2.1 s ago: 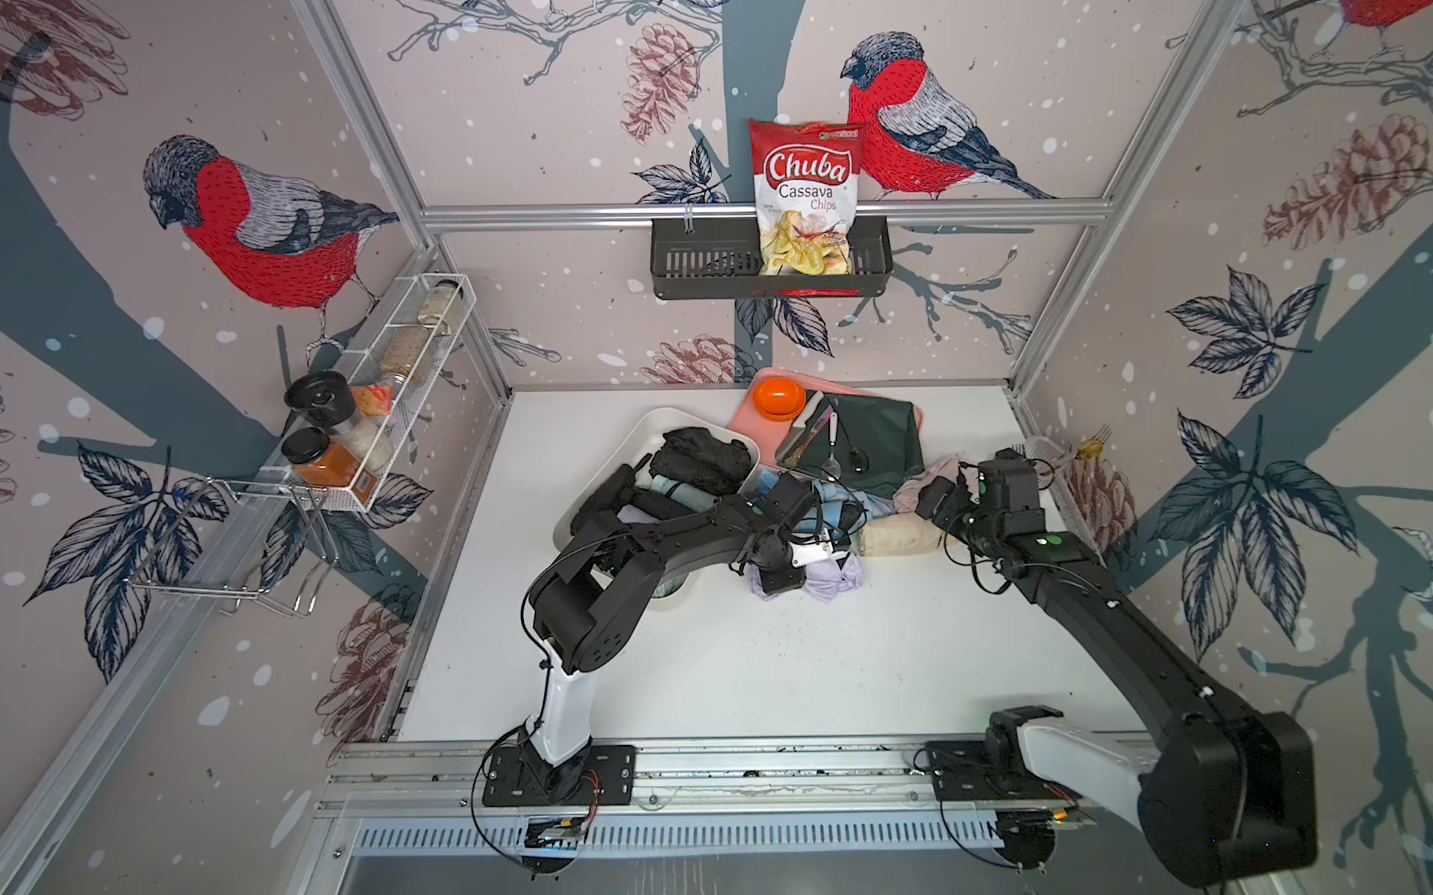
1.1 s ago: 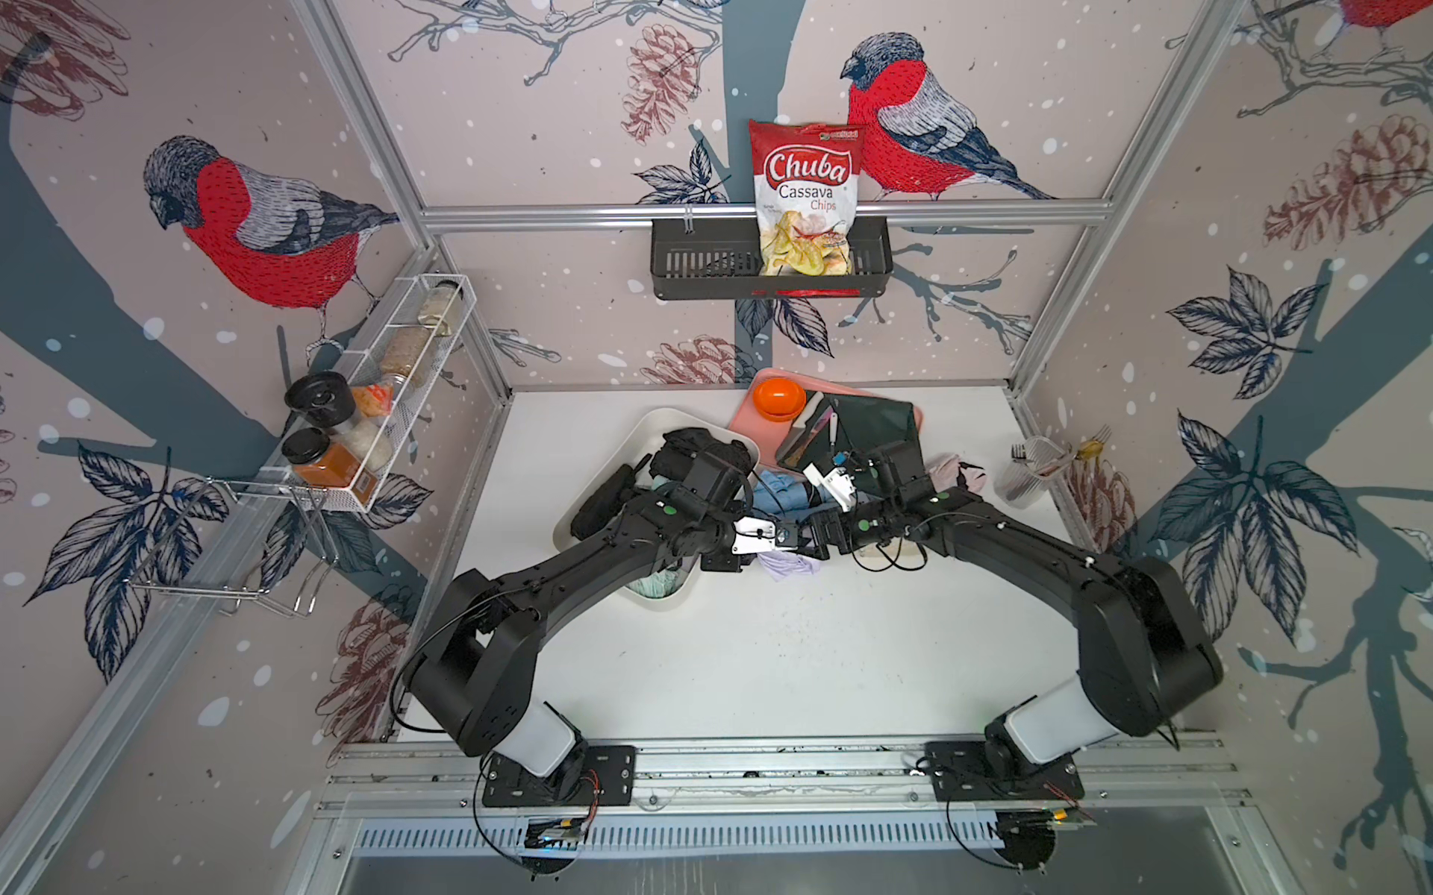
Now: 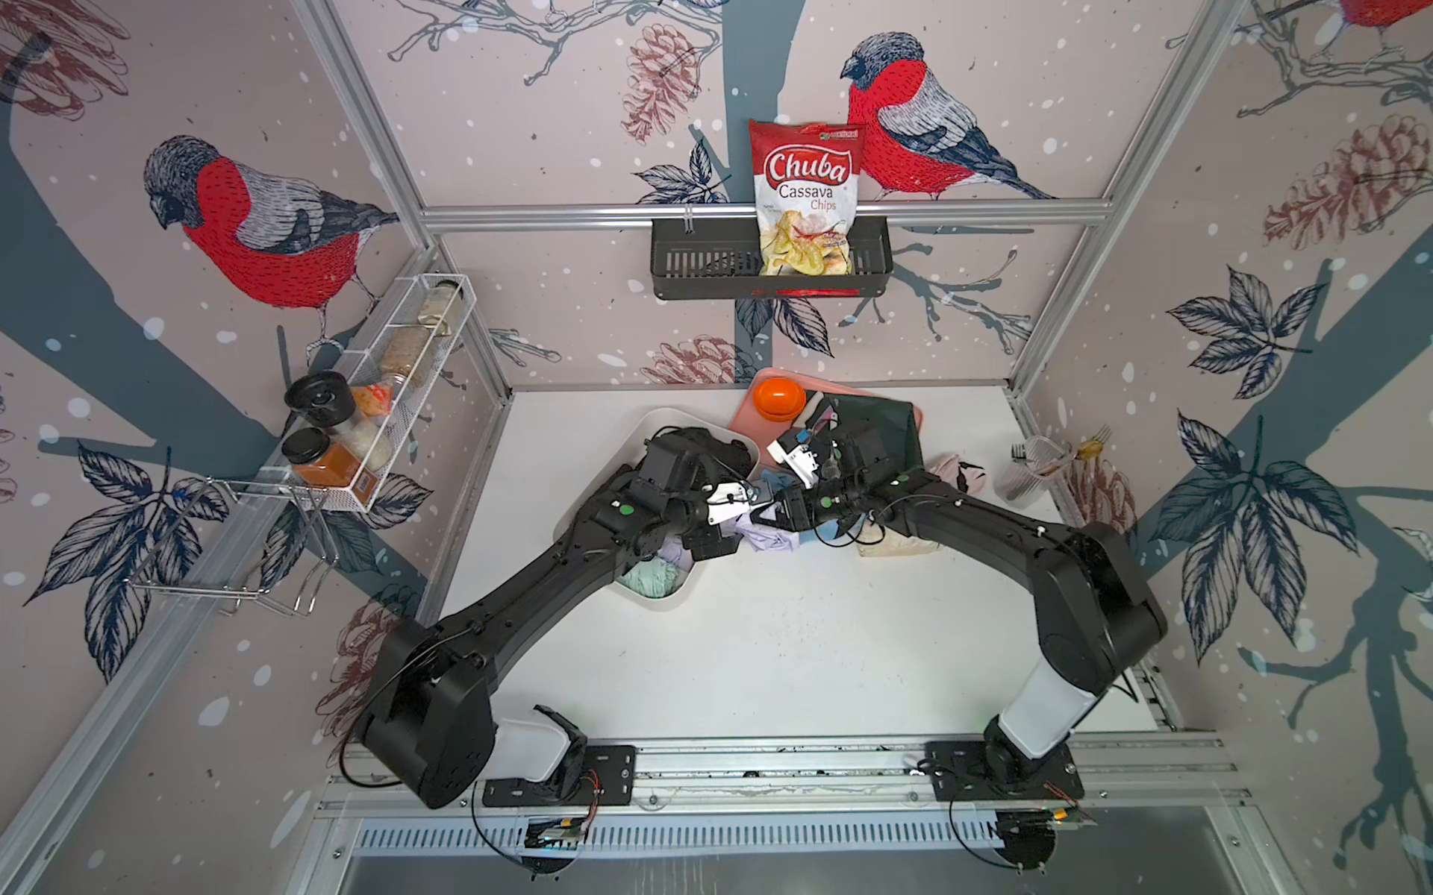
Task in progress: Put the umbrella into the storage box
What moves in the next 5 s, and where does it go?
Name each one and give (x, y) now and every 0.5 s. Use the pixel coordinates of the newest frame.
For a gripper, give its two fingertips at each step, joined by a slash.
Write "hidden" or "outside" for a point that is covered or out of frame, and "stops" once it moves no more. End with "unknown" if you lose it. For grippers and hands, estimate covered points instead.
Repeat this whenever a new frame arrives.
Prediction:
lavender folded umbrella: (759, 530) (716, 512) (652, 526) (644, 543) stops
robot's left gripper: (728, 475)/(741, 534) (641, 446)/(701, 483) (510, 505)/(569, 464) (498, 537)/(548, 489) (542, 565)/(586, 522) (562, 559)/(601, 518) (574, 563)/(611, 522) stops
robot's right gripper: (752, 517)/(759, 515) (714, 505)/(721, 503) (649, 519)/(658, 516) (630, 548)/(641, 542) (630, 552)/(641, 544) (632, 553)/(643, 545) (631, 554)/(642, 545) (626, 564)/(652, 544) (683, 512)/(712, 500) (853, 482)/(892, 492) (882, 488)/(917, 497)

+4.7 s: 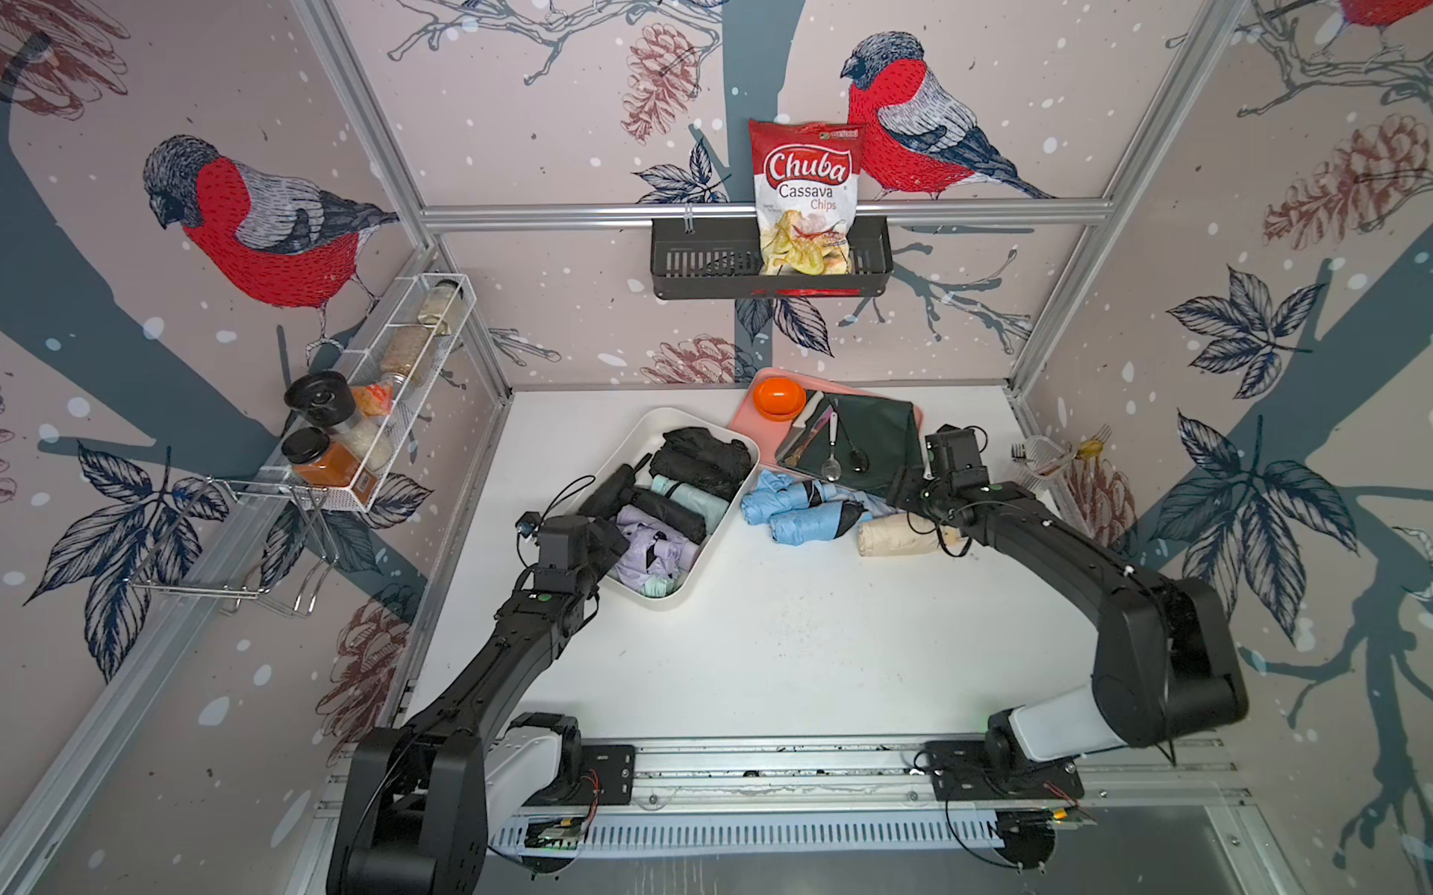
beige folded umbrella: (902, 535) (902, 537) (900, 547) (894, 570) (882, 583) (871, 582) (867, 572) (828, 538) (739, 488) (667, 494) (664, 503)
pink folded umbrella: (938, 486) (937, 490) (934, 496) (929, 508) (922, 522) (916, 533) (916, 533) (916, 533) (916, 533) hidden hidden
robot's right gripper: (889, 487)/(929, 500) (880, 494)/(915, 502) (883, 515)/(922, 528) (871, 545)/(912, 556) (855, 573)/(897, 580) (851, 581)/(890, 586) (859, 575)/(878, 575) (831, 534)/(850, 531) (735, 481)/(748, 473) (661, 497)/(672, 489) (649, 525)/(660, 517)

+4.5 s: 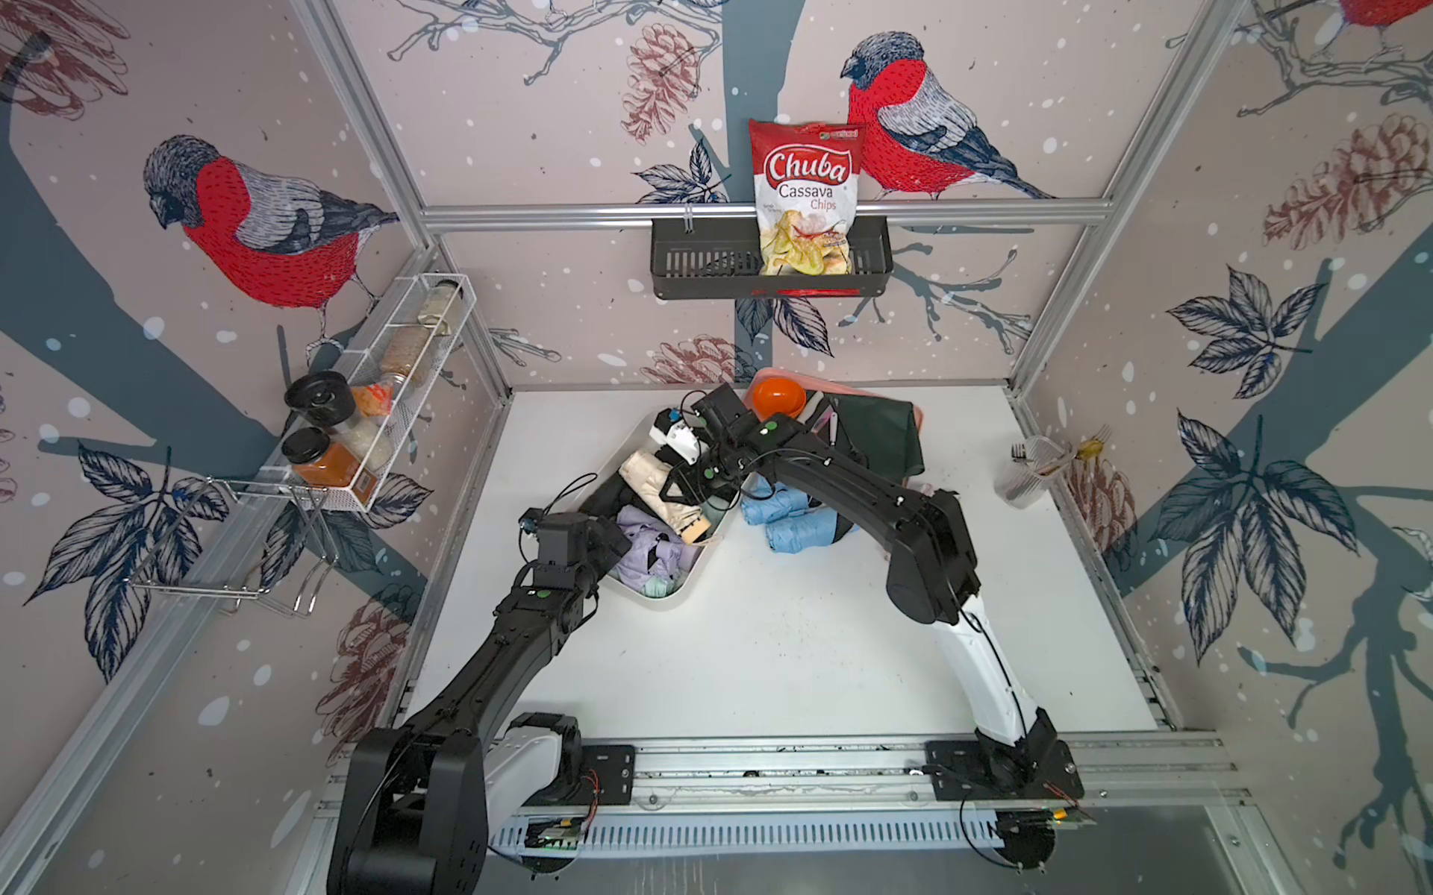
beige folded umbrella: (667, 494) (664, 503) (660, 512) stops
robot's right gripper: (661, 497)/(672, 489) (649, 525)/(660, 517) (642, 529)/(665, 511) (648, 515)/(662, 505) (643, 524)/(655, 515) (650, 503)/(670, 489) (771, 477)/(802, 476) (908, 498)/(959, 523) (918, 511)/(958, 537) (912, 514)/(942, 534) (934, 513)/(946, 520)

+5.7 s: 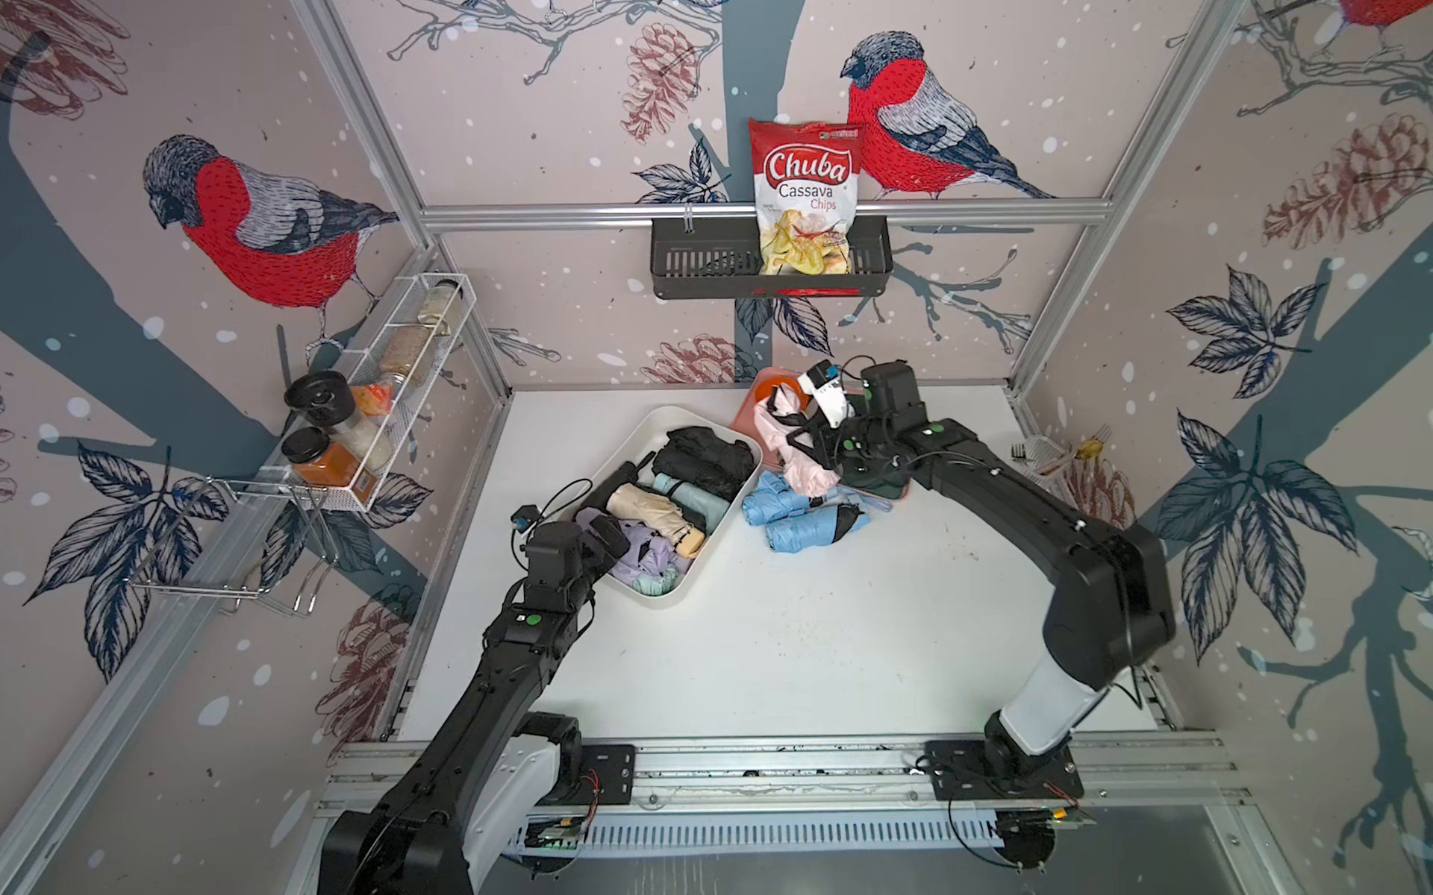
pink folded umbrella: (795, 445) (701, 445) (683, 481) stops
robot's right gripper: (789, 438)/(798, 432) (695, 442)/(699, 434) (676, 480)/(679, 472) (670, 492)/(675, 483) (664, 497)/(673, 483) (666, 471)/(687, 447) (720, 445)/(754, 431) (783, 477)/(825, 477) (795, 506)/(846, 514) (794, 499)/(843, 512) (785, 522)/(833, 518)

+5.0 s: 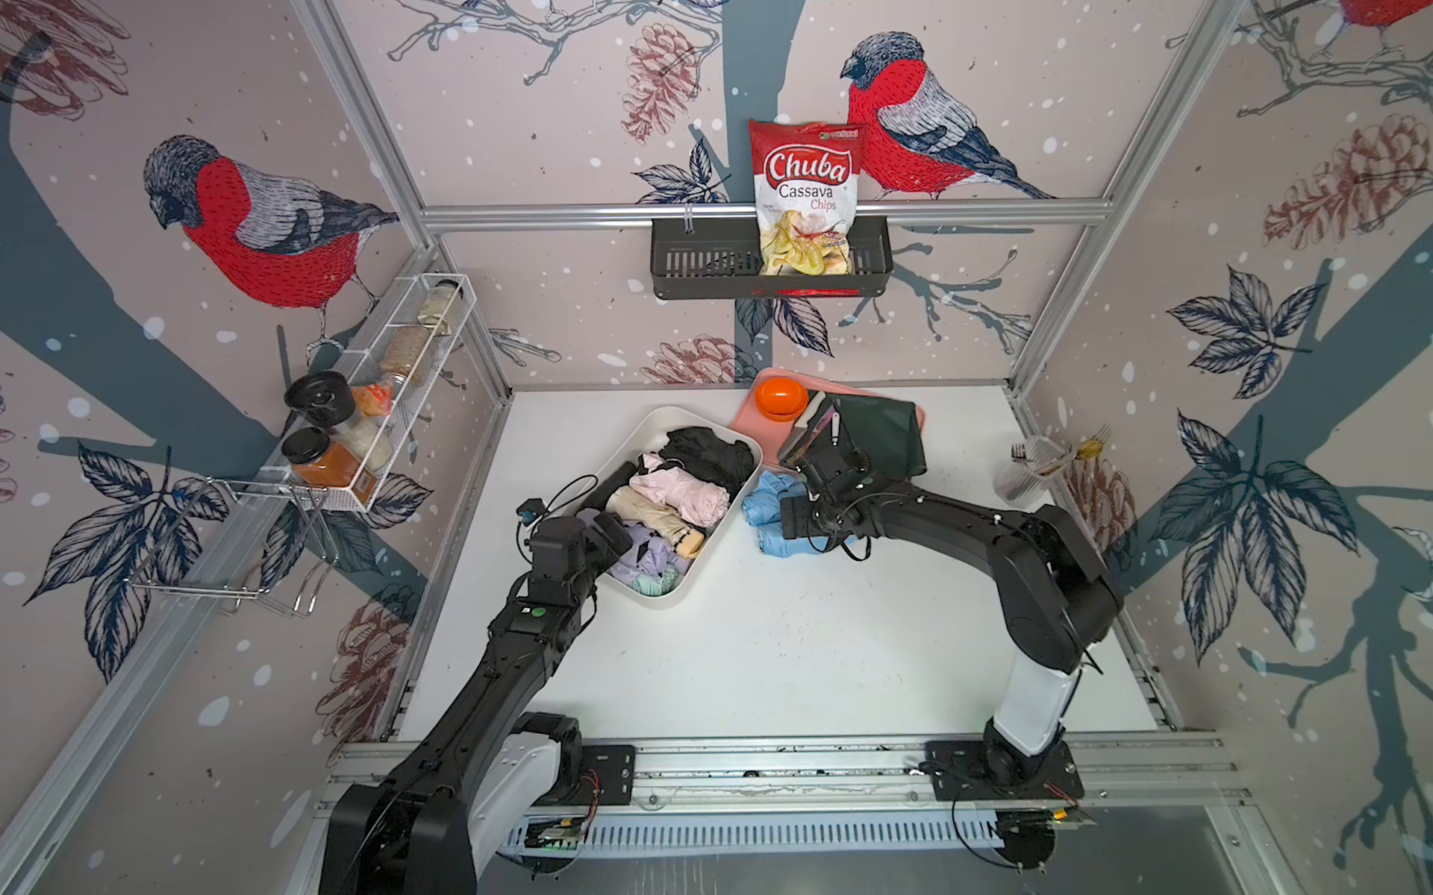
light blue folded umbrella with dark patch: (806, 533) (840, 544) (853, 551) (861, 553) (862, 550) (869, 536) (836, 482) (782, 451) (736, 449) (702, 455) (697, 461)
robot's right gripper: (785, 522)/(833, 518) (824, 534)/(877, 524) (849, 548)/(903, 564) (855, 540)/(899, 564) (850, 540)/(881, 556) (862, 536)/(882, 541) (834, 482)/(853, 479) (755, 429)/(767, 417) (710, 440)/(718, 429) (693, 464)/(700, 453) (685, 477)/(698, 457)

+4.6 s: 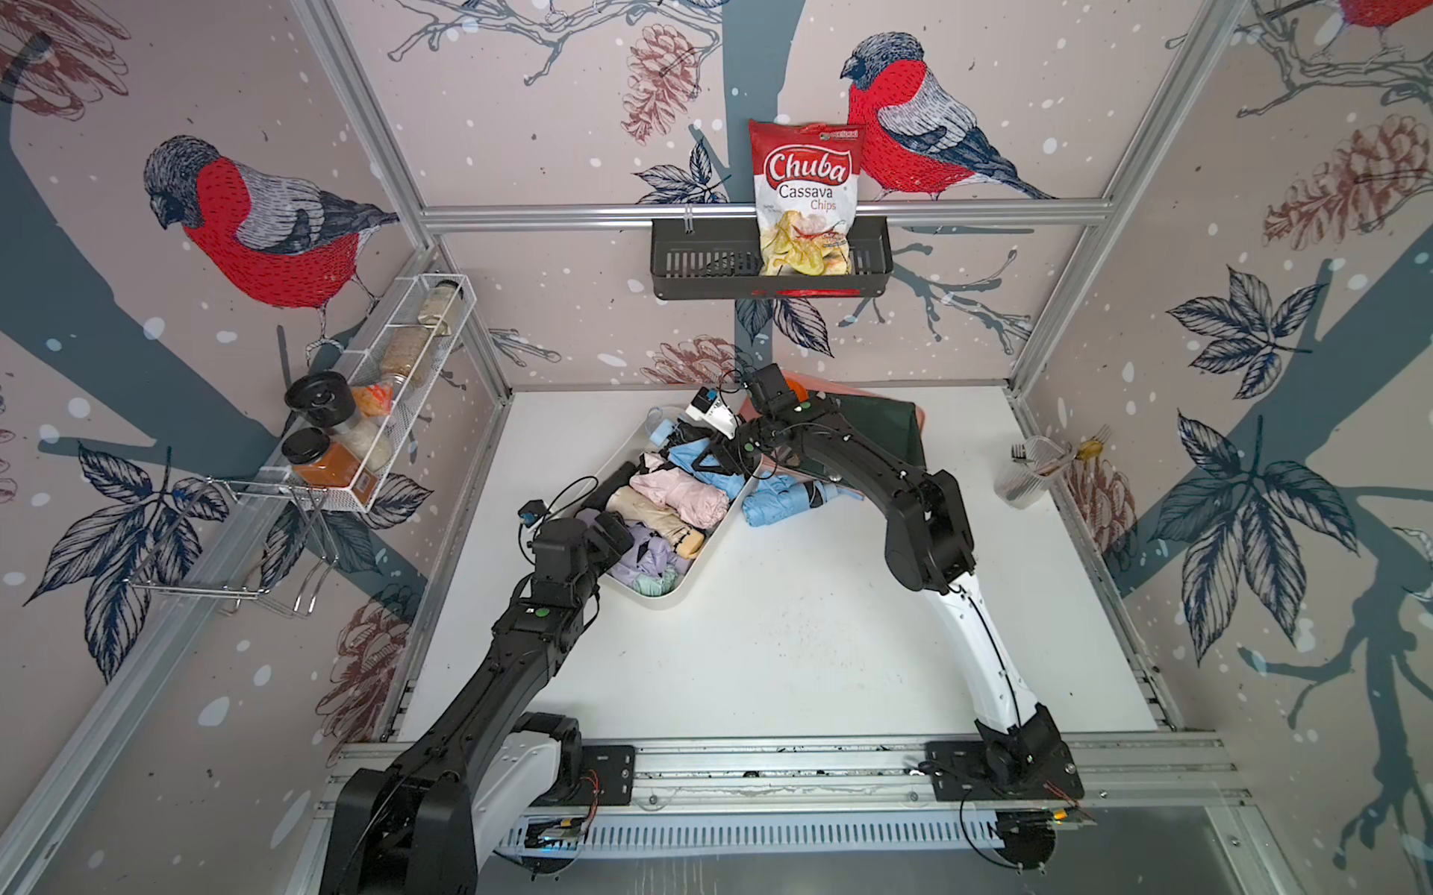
light blue folded umbrella: (790, 499) (790, 499) (790, 499) (790, 499) (790, 499) (789, 500) (788, 506) (785, 519) stops
robot's right gripper: (692, 467)/(699, 455) (684, 476)/(700, 454) (679, 463)/(699, 438) (720, 420)/(743, 409) (768, 441)/(794, 436) (782, 482)/(810, 477) (777, 497)/(808, 487) (772, 523)/(808, 519) (764, 536)/(808, 516) (759, 532)/(795, 507) (760, 539)/(787, 517)

